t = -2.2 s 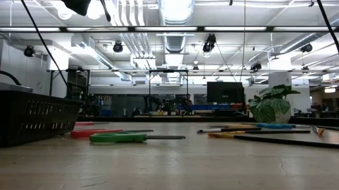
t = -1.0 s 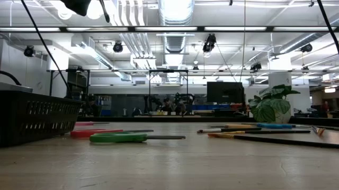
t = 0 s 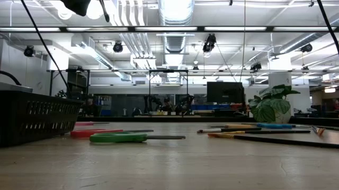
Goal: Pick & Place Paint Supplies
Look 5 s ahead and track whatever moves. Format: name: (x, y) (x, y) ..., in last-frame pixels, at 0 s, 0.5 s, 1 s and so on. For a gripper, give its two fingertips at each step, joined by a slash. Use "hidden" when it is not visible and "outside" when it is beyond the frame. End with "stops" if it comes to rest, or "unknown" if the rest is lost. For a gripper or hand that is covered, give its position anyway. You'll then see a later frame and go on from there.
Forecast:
black paintbrush: (102, 3) (102, 3) (102, 3) (102, 3) (102, 3) (102, 3) (101, 3) (98, 4) (87, 9) hidden hidden
robot's left gripper: outside outside outside outside outside outside outside outside (80, 16)/(80, 15) outside outside

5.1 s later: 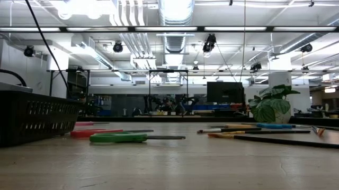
robot's left gripper: outside outside outside outside outside outside (86, 21)/(82, 15) (109, 17)/(109, 14) (109, 17)/(109, 15) (110, 19)/(110, 17) outside
robot's right gripper: outside outside outside outside outside outside outside outside outside outside (214, 31)/(220, 44)

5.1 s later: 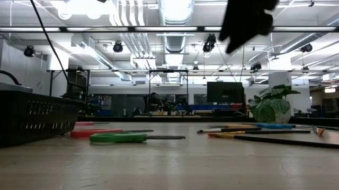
long black paintbrush with gold ferrule: (280, 141) (280, 141) (280, 141) (280, 141) (278, 141) (270, 125) (260, 100) (230, 81) (173, 70) (116, 58) (92, 72)
robot's left gripper: outside outside (142, 28)/(137, 22) (137, 40)/(132, 34) (137, 39)/(132, 34) (137, 39)/(132, 33) (137, 39)/(132, 33) (134, 30)/(129, 23) outside outside outside
robot's right gripper: (221, 46)/(227, 56) (240, 107)/(244, 109) (235, 124)/(239, 124) (240, 150)/(244, 143) (241, 146)/(242, 144) (241, 145)/(241, 145) (235, 116)/(235, 116) (181, 43)/(181, 44) (151, 12)/(151, 14) (76, 25)/(77, 27) (14, 59)/(16, 60)

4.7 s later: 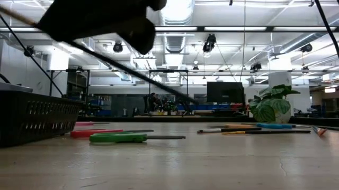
long black paintbrush with gold ferrule: (93, 54) (90, 84) (88, 115) (85, 145) (74, 149) (71, 146) (71, 154) (69, 168) (69, 171) stops
robot's left gripper: outside outside outside outside outside outside outside outside (100, 2)/outside (98, 9)/outside (97, 10)/outside
robot's right gripper: (49, 33)/(50, 35) outside (4, 95)/(6, 97) outside outside outside outside outside outside outside/(19, 69) outside/(69, 17)

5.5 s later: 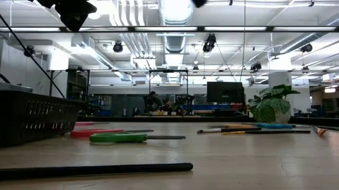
robot's left gripper: (97, 10)/outside (98, 11)/(91, 0) (99, 16)/(92, 6) (97, 13)/(90, 1) outside (116, 20)/(109, 6) (102, 46)/(95, 31) (80, 46)/(65, 19) (53, 59)/outside (45, 81)/outside (56, 130)/outside

